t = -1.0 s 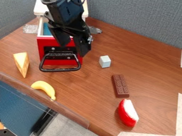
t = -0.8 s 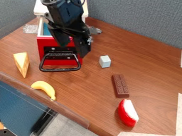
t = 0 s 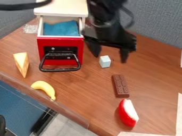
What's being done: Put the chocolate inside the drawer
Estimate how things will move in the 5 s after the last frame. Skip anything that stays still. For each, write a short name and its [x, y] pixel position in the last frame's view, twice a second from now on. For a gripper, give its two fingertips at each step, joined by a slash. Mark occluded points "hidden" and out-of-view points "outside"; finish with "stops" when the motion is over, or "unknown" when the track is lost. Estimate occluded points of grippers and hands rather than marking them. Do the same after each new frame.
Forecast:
brown chocolate bar: [121, 86] [121, 86] [121, 86] [121, 86] [121, 86] [121, 86] [121, 86] [121, 86] [121, 86] [124, 85] [131, 81]
black robot gripper: [96, 57]/[123, 63] [112, 62]/[138, 63] [119, 69]/[144, 67] [119, 82]/[144, 82] [118, 86]/[142, 88] [116, 83]/[139, 85] [109, 85]/[132, 87] [108, 88]/[131, 89] [111, 90]/[134, 92] [116, 89]/[132, 91] [122, 85]/[138, 87]

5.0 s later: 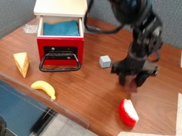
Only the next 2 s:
brown chocolate bar: [131, 81] [135, 53] [121, 26] [91, 15] [69, 10]
black robot gripper: [122, 85]/[138, 87] [126, 59]/[145, 58] [113, 33]/[131, 30] [84, 23]/[100, 18] [63, 18]/[78, 12]

